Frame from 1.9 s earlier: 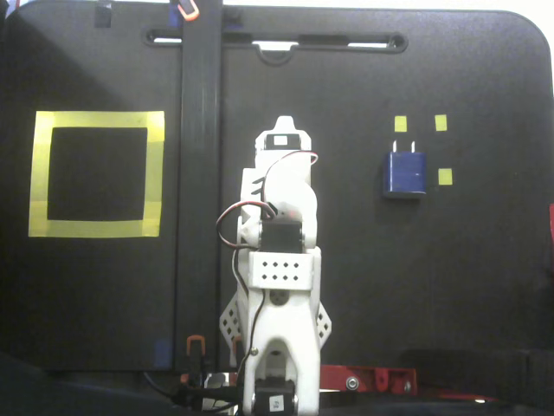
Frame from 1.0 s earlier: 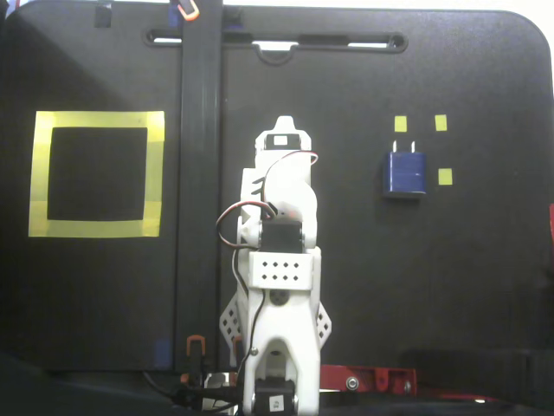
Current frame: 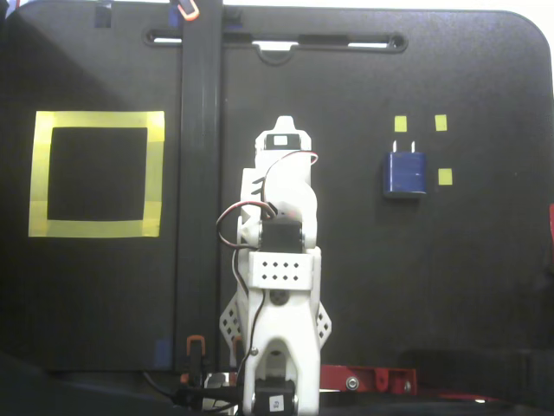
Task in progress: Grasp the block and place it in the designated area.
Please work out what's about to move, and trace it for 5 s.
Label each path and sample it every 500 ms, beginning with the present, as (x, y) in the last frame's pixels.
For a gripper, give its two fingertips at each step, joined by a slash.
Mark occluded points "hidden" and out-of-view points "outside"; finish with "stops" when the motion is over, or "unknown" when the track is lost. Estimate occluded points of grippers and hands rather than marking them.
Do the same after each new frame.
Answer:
gripper: (285, 120)/(285, 120) (286, 120)/(286, 120) (289, 63)/(289, 63) (292, 35)/(292, 35) (313, 37)/(313, 37) (407, 72)/(407, 72) (449, 103)/(449, 103) (449, 100)/(449, 100) (453, 87)/(453, 87) (437, 104)/(437, 104) (416, 139)/(416, 139)

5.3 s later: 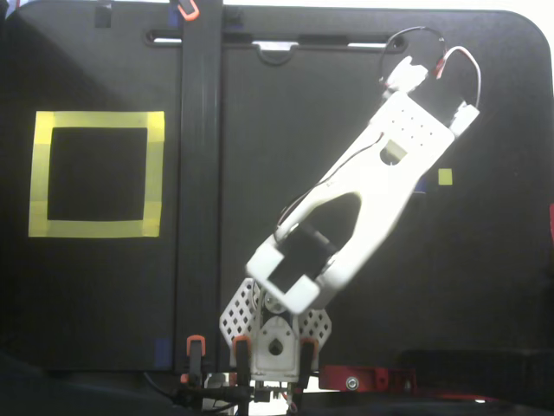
gripper: (416, 146)/(416, 146) (411, 157)/(411, 157) (431, 153)/(431, 153) (436, 153)/(436, 153) (434, 145)/(434, 145) (426, 153)/(422, 153) (435, 146)/(357, 147) (444, 157)/(367, 160) (446, 163)/(372, 166) (437, 174)/(366, 176) (434, 173)/(364, 176)

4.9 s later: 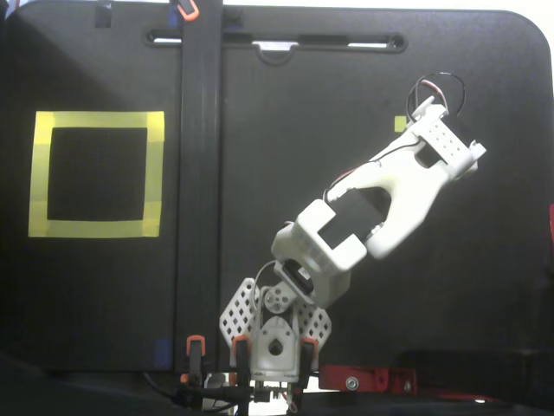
gripper: (434, 173)/(364, 176) (428, 174)/(389, 176) (427, 175)/(388, 178) (429, 173)/(390, 174) (440, 150)/(399, 152) (447, 136)/(404, 138) (448, 136)/(404, 136) (404, 104)/(360, 102) (310, 67)/(268, 62) (213, 76)/(171, 72) (152, 116)/(109, 114)

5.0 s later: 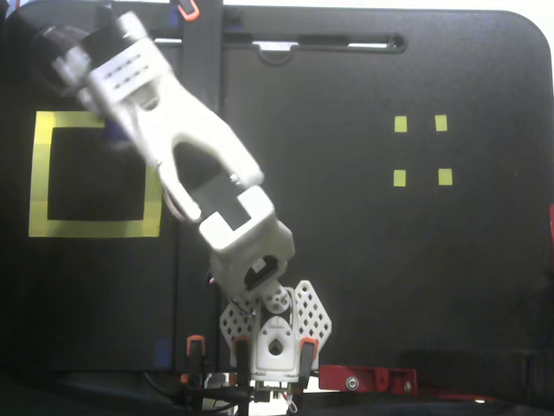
blue plug charger block: (125, 122) (102, 151) (104, 164) (105, 170) stops
gripper: (152, 116)/(109, 114) (127, 144)/(83, 145) (128, 156)/(87, 159) (127, 165)/(88, 168) (129, 165)/(86, 169) (133, 167)/(69, 174) (128, 156)/(60, 163) (130, 146)/(55, 151) (131, 146)/(71, 150) (130, 146)/(123, 146) (122, 139)/(122, 139)

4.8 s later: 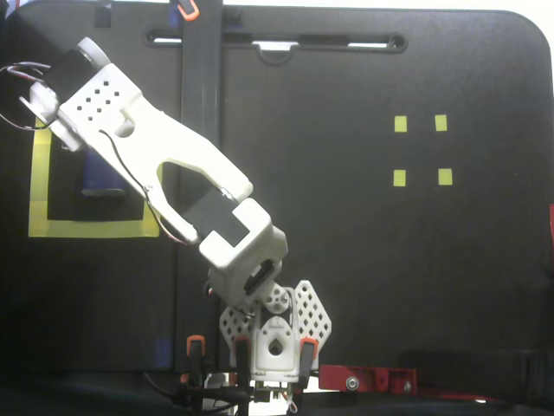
gripper: (129, 145)/(128, 145) (119, 139)/(119, 139) (130, 135)/(130, 135) (201, 87)/(201, 87) (288, 67)/(288, 67) (296, 43)/(296, 43) (301, 32)/(301, 32) (301, 33)/(301, 33) (298, 42)/(298, 42) (285, 90)/(285, 90) (282, 119)/(282, 119)

